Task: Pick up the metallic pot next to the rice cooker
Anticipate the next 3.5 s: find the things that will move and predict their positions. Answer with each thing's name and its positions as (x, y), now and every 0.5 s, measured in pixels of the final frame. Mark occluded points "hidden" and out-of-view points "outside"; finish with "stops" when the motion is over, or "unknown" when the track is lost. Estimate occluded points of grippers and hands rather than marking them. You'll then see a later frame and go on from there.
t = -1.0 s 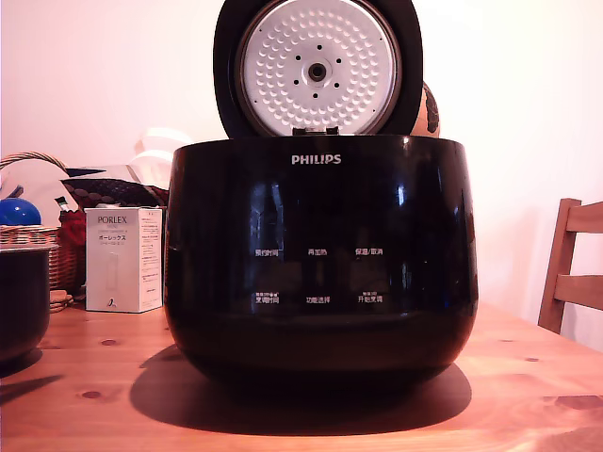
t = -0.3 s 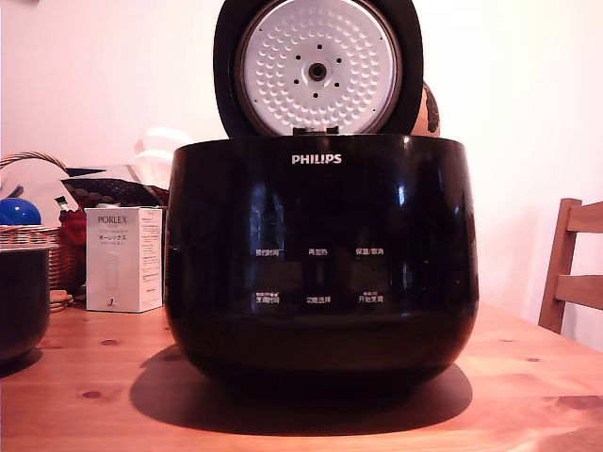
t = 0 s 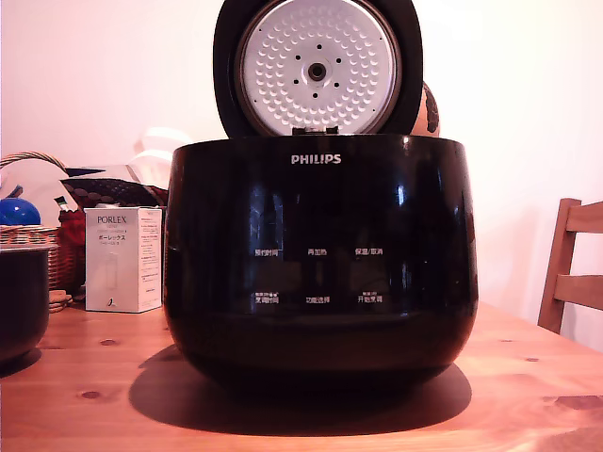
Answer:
dark metallic pot: (21, 303) (21, 303) (21, 303) (21, 303) (18, 293) (12, 266) (18, 201) (32, 150)

